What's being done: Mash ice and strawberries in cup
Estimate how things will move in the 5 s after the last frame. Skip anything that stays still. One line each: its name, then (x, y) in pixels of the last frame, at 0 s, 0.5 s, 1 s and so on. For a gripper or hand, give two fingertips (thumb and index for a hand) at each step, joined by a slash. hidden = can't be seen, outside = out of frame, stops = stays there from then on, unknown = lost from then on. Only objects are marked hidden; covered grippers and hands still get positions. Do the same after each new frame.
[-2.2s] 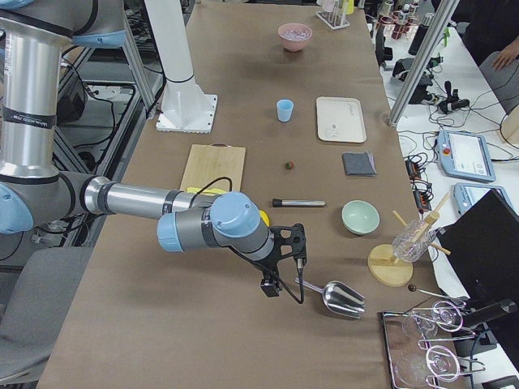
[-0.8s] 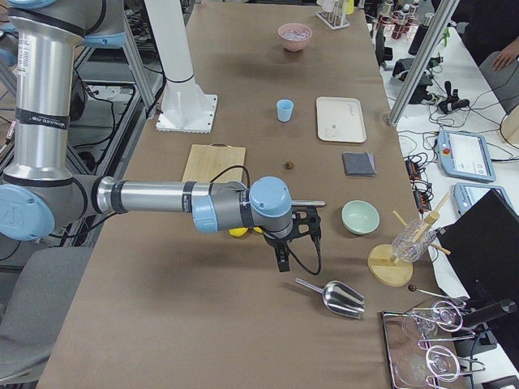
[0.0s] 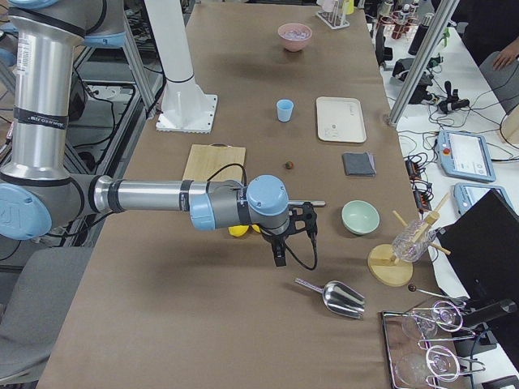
hand on the left: outside (456, 23)/(451, 26) (457, 31)/(452, 34) (457, 34)/(452, 36) stops
robot's left gripper: outside outside outside outside outside (287, 2)/(289, 8) (289, 16)/(293, 23) (294, 26)/(296, 33) (299, 33)/(300, 41) stops
robot's right gripper: (277, 231)/(281, 259) (277, 229)/(282, 258) (278, 228)/(283, 256) (277, 228)/(283, 256) (267, 234)/(272, 262) stops

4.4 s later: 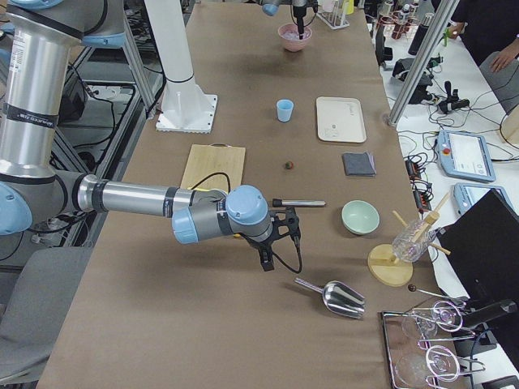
clear ice cube: (298, 36) (298, 36) (298, 36) (299, 35) (301, 31) (306, 28) (300, 52) (292, 73) (285, 92) hidden hidden
robot's left gripper: (299, 35)/(300, 42) (298, 35)/(299, 43) (298, 37)/(298, 43) (298, 38)/(298, 41) (299, 33)/(299, 35) (305, 28)/(305, 30) (300, 54)/(300, 56) (288, 83)/(289, 85) (285, 95)/(286, 97) (286, 99)/(287, 102) (288, 93)/(289, 99)

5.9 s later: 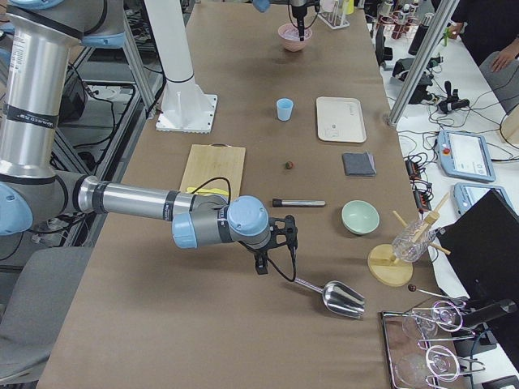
robot's left gripper: (300, 35)/(300, 44) (294, 25)/(295, 35) (291, 26)/(293, 36) (292, 30)/(295, 39) (288, 29)/(292, 38) (286, 32)/(290, 41) (286, 33)/(289, 43) (286, 35)/(289, 43) (288, 37)/(289, 41) (288, 34)/(290, 38) (299, 35)/(301, 39)

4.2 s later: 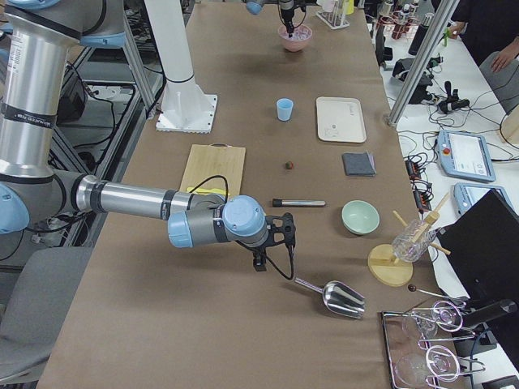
robot's left gripper: (288, 36)/(289, 40) (292, 33)/(294, 37) (300, 45)/(301, 49) (293, 76)/(294, 80) (288, 94)/(289, 98) (286, 97)/(287, 104) (291, 83)/(292, 93) (299, 48)/(298, 58) (292, 30)/(293, 40) (288, 30)/(290, 39) (288, 33)/(291, 42)

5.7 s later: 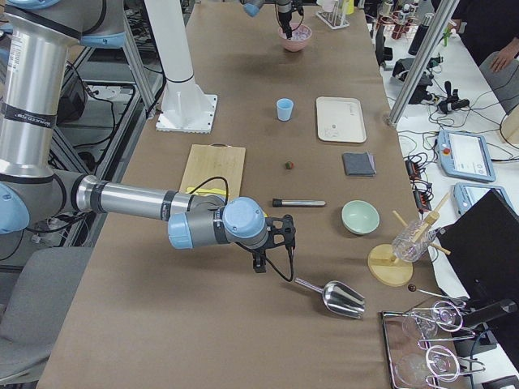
clear ice cube: (289, 36) (289, 36) (292, 33) (293, 36) (293, 58) (292, 79) hidden hidden hidden hidden hidden
robot's left gripper: (284, 36)/(287, 44) (284, 39)/(287, 45) (288, 36)/(289, 39) (294, 29)/(295, 32) (299, 44)/(300, 46) (292, 77)/(292, 80) (286, 96)/(286, 98) (283, 100)/(283, 103) (292, 86)/(292, 94) (297, 61)/(295, 70) (299, 52)/(297, 61)
robot's right gripper: (261, 234)/(263, 263) (261, 235)/(262, 264) (260, 235)/(262, 264) (260, 234)/(262, 263) (262, 232)/(264, 261) (265, 230)/(268, 259) (265, 232)/(268, 261) (267, 230)/(269, 259) (287, 201)/(289, 228) (301, 161)/(302, 182) (287, 148)/(289, 165)

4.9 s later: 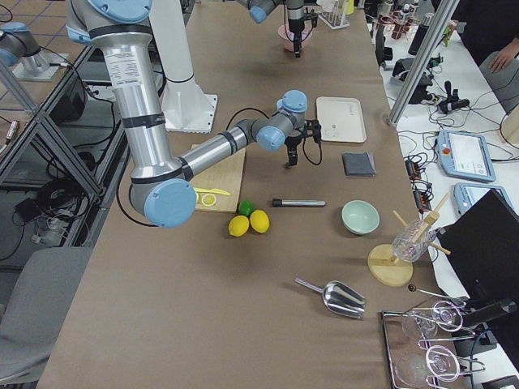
small red strawberry: (289, 165) (289, 165) (290, 163) (291, 161) (293, 153) (294, 124) (289, 105) (286, 94) hidden hidden hidden
robot's left gripper: (298, 53)/(297, 61) (300, 49)/(299, 58) (300, 48)/(299, 57) (300, 48)/(299, 57) (302, 43)/(301, 52) (299, 27)/(297, 36) (298, 18)/(296, 27) stops
robot's right gripper: (289, 148)/(291, 165) (284, 155)/(287, 168) (286, 160)/(289, 171) (288, 162)/(290, 171) (292, 151)/(293, 157) (293, 114)/(294, 119) (287, 93)/(287, 98) (287, 92)/(287, 97) (286, 97)/(286, 102) (287, 94)/(287, 106) (308, 113)/(309, 130)

